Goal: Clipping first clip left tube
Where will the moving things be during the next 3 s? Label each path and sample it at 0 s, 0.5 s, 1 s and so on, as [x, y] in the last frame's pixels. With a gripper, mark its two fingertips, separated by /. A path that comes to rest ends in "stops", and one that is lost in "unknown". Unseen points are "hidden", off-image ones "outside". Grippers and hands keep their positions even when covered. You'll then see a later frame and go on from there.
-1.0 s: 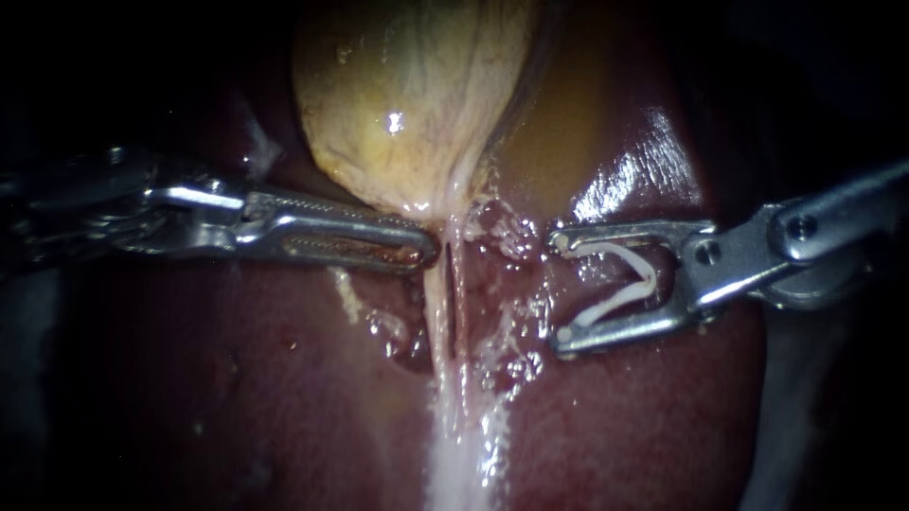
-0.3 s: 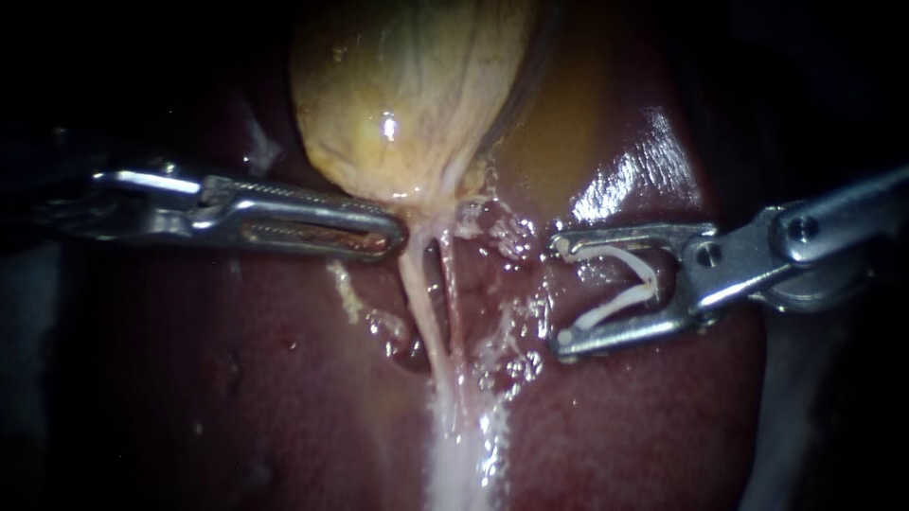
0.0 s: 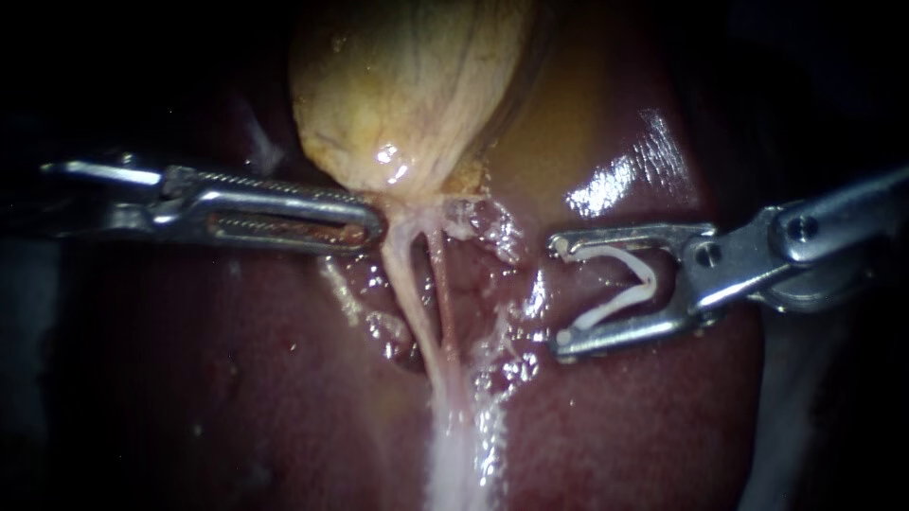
white surgical clip: [608, 288] [551, 302] [492, 324] [440, 352] [414, 390] [403, 389] [401, 377]
right gripper: [551, 244]/[555, 349] [495, 261]/[494, 363] [442, 283]/[436, 382] [395, 313]/[386, 406] [365, 357]/[361, 443] [352, 377]/[349, 419] [349, 373]/[347, 394]

